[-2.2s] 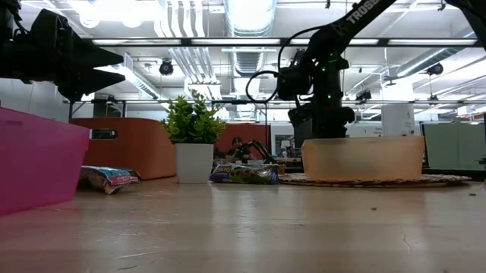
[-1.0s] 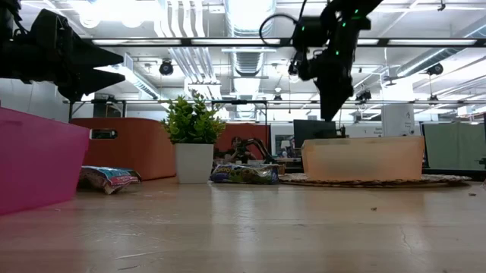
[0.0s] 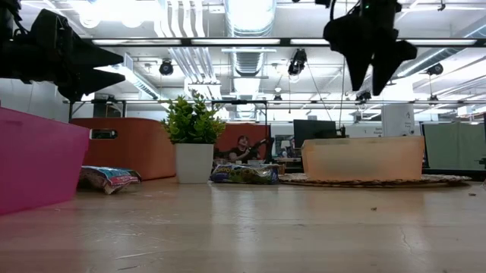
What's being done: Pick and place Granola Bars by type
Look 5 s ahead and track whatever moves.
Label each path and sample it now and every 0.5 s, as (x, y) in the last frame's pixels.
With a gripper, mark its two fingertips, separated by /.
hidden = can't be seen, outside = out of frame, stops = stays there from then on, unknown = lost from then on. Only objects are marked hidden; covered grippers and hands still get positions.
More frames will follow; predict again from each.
brown-wrapped granola bar: hidden hidden hidden hidden hidden hidden hidden (439, 106) (367, 79) (278, 46) (188, 13)
robot's left gripper: (123, 79)/(121, 65) (123, 79)/(121, 65) (123, 79)/(121, 65) (123, 79)/(121, 65) (123, 79)/(121, 65) (123, 79)/(121, 65) (123, 79)/(121, 65) (123, 79)/(121, 65) (123, 79)/(121, 65) (123, 79)/(121, 65) (123, 67)/(120, 48)
robot's right gripper: (358, 91)/(376, 95) (415, 96)/(438, 99) (481, 125)/outside outside outside outside outside (468, 132)/(468, 133) (330, 58)/(330, 58) (241, 26)/(241, 26) (166, 11)/(166, 11)

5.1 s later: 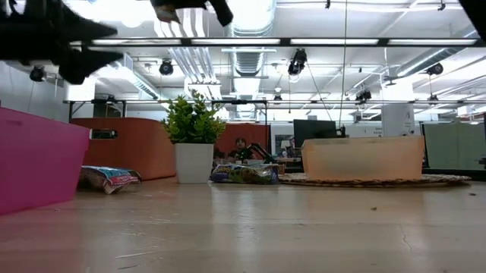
brown-wrapped granola bar: (170, 6) (166, 1) hidden hidden hidden hidden hidden hidden (159, 21) (156, 57) (156, 107)
robot's left gripper: (123, 53)/(117, 33) (120, 2)/outside outside outside outside outside outside outside outside (168, 59)/(168, 59) (165, 111)/(165, 112)
robot's right gripper: (160, 4)/(160, 5) outside outside outside outside outside outside outside outside outside outside

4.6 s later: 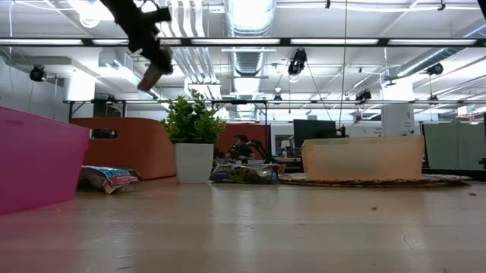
brown-wrapped granola bar: (155, 69) (156, 116) hidden hidden hidden hidden hidden hidden hidden hidden hidden
robot's left gripper: (167, 70)/(167, 71) (164, 119)/(163, 119) (163, 141)/(163, 141) (164, 155)/(164, 155) (159, 158)/(158, 159) (152, 146)/(152, 146) (153, 149)/(153, 149) (154, 148)/(152, 150) (153, 144)/(149, 149) (146, 128)/(143, 132) (175, 88)/(175, 86)

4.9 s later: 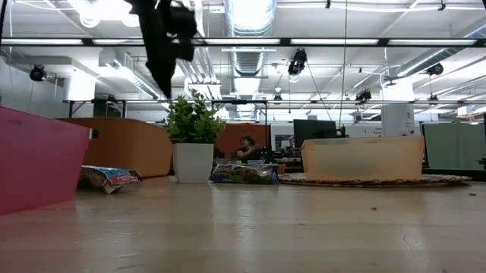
robot's left gripper: (169, 96)/(170, 96) (184, 63)/(184, 58) (213, 32)/(212, 21) (214, 28)/(212, 15) (214, 24)/(211, 7) stops

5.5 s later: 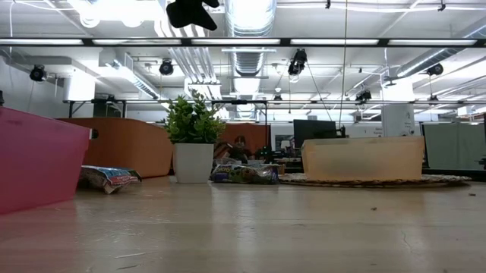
robot's left gripper: (212, 26)/(213, 6) (211, 26)/(212, 7) (200, 34)/(200, 16) (193, 15)/outside outside outside outside outside outside outside outside

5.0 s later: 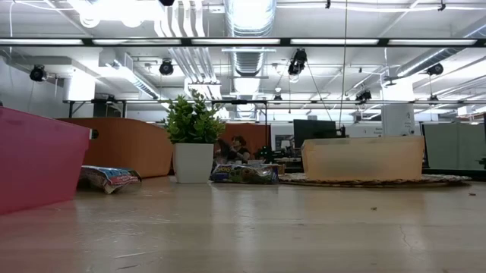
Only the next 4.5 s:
brown-wrapped granola bar: hidden hidden (176, 9) (154, 50) (146, 90) hidden hidden hidden hidden hidden
robot's left gripper: outside outside (178, 8)/(178, 7) (156, 57)/(156, 57) (145, 95)/(145, 95) (141, 125)/(141, 125) (131, 145)/(131, 145) (129, 156)/(129, 156) (126, 162)/(125, 162) (133, 156)/(132, 159)
robot's right gripper: outside outside outside outside outside (306, 18)/(302, 25) (306, 21)/(303, 28) (303, 18)/(299, 24) stops

